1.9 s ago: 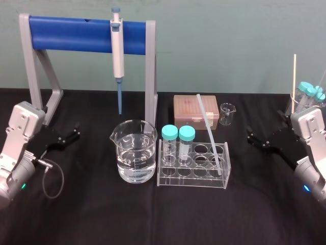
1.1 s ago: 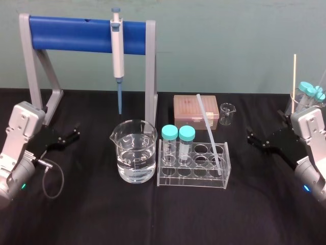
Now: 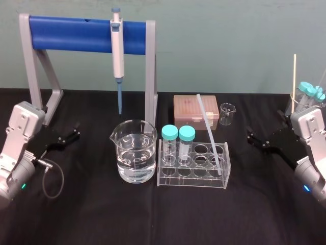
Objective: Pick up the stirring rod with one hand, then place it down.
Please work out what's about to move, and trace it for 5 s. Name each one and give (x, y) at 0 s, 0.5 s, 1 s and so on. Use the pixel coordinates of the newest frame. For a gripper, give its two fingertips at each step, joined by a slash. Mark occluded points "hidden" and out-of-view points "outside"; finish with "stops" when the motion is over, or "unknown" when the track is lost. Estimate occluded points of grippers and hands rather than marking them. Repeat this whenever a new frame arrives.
translucent white stirring rod: (210, 135) (210, 135) (210, 135) (210, 135) (210, 135) (210, 135) (211, 135) (211, 133) (212, 126) (216, 103) (229, 82)
robot's right gripper: (247, 127)/(275, 113) (241, 117)/(267, 106) (216, 112)/(238, 103) (195, 117)/(216, 106) (188, 118)/(208, 106) (190, 116)/(206, 107) (196, 113)/(203, 109) (199, 112)/(201, 111) (202, 105)/(204, 104) (211, 82)/(213, 81) (224, 58)/(227, 57)

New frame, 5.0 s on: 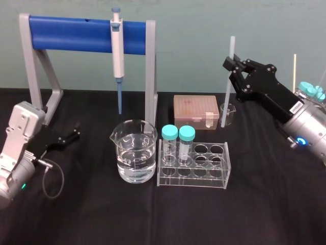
translucent white stirring rod: (229, 82) (233, 85) (235, 87) (236, 88) (237, 88) (237, 88) (237, 88) (236, 90) (227, 99) (219, 107) (215, 117)
robot's right gripper: (224, 58)/(227, 57) (229, 63)/(232, 61) (230, 64)/(232, 63) (231, 65)/(233, 64) (232, 65)/(234, 63) (232, 65)/(234, 64) (232, 65)/(234, 63) (231, 67)/(233, 65) (221, 80)/(223, 78) (213, 84)/(215, 83) (208, 96)/(210, 95)

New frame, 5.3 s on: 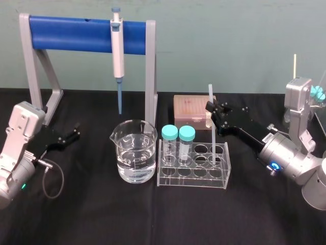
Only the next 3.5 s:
translucent white stirring rod: (213, 125) (214, 134) (212, 134) stops
robot's right gripper: (206, 102)/(208, 101) (205, 112)/(207, 111) (203, 112)/(207, 109) (197, 114)/(211, 106) (207, 101)/(230, 90) (236, 111)/(262, 104) (237, 114)/(263, 107) (237, 113)/(264, 107)

